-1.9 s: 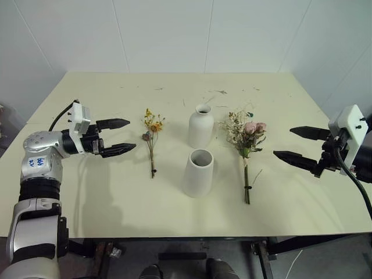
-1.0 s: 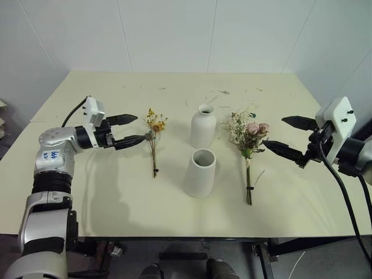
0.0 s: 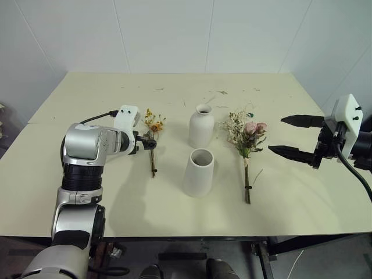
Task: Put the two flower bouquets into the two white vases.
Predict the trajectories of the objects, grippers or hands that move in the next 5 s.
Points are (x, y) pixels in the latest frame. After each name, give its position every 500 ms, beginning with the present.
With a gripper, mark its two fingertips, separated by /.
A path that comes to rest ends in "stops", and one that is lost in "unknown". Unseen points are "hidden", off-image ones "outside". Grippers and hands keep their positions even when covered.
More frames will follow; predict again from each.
yellow flower bouquet: (153, 137) (153, 137) (151, 139) (158, 114) (169, 52) (185, 24) (198, 24) (208, 36) (211, 46) (218, 59) (223, 83)
left gripper: (143, 140)/(156, 144) (143, 148)/(159, 151) (147, 151)/(153, 153) (151, 132)/(154, 134) (168, 80)/(171, 81) (191, 50)/(194, 51) (204, 49)/(208, 50) (210, 65)/(213, 66) (210, 77)/(213, 79) (213, 92)/(216, 93) (206, 93)/(222, 100)
right gripper: (281, 120)/(268, 147) (280, 117)/(267, 144) (281, 116)/(267, 143) (285, 116)/(269, 142) (291, 122)/(273, 148) (294, 117)/(273, 139) (296, 120)/(273, 140) (301, 127)/(276, 145) (306, 129)/(279, 147) (308, 129)/(280, 146) (309, 127)/(282, 145)

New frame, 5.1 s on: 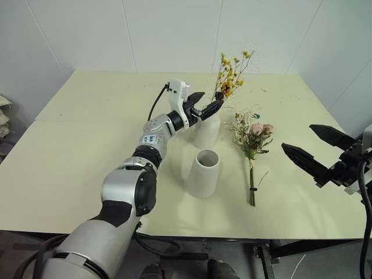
yellow flower bouquet: (224, 88) (223, 87) (220, 86) (217, 86) (215, 86) (212, 86) stops
pink rose bouquet: (251, 147) (251, 147) (249, 146) (247, 146) (245, 145) (249, 133) (279, 76) (226, 33) (181, 50) (177, 62) (169, 94)
left gripper: (205, 93)/(224, 101) (186, 87)/(201, 103) (163, 102)/(170, 122) (137, 120)/(139, 143) (124, 137)/(119, 163) (128, 134)/(123, 161) (138, 125)/(134, 149) (136, 122)/(133, 146) (127, 123)/(127, 148) (129, 122)/(128, 147) (133, 120)/(133, 145)
right gripper: (309, 126)/(282, 144) (291, 145)/(266, 161) (274, 153)/(252, 165) (258, 156)/(240, 165) (248, 158)/(232, 164) (256, 148)/(252, 151) (282, 103)/(277, 105) (229, 65)/(217, 66) (192, 91)/(177, 94) (193, 110)/(179, 112) (189, 119)/(177, 130)

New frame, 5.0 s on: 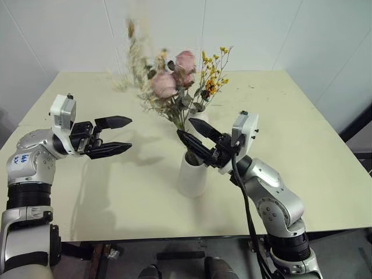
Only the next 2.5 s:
yellow flower bouquet: (210, 85) (210, 85) (211, 86) (215, 86) (223, 87) (220, 86)
pink rose bouquet: (169, 94) (171, 97) (176, 99) (181, 100) (191, 101) (203, 106)
left gripper: (133, 120)/(133, 145) (141, 118)/(141, 141) (147, 118)/(148, 139) (150, 121)/(152, 142) (171, 128)/(173, 150) (191, 122)/(198, 144)
right gripper: (189, 119)/(177, 130) (216, 122)/(197, 145) (242, 133)/(224, 160) (263, 139)/(247, 167) (252, 125)/(234, 148) (267, 139)/(249, 163)

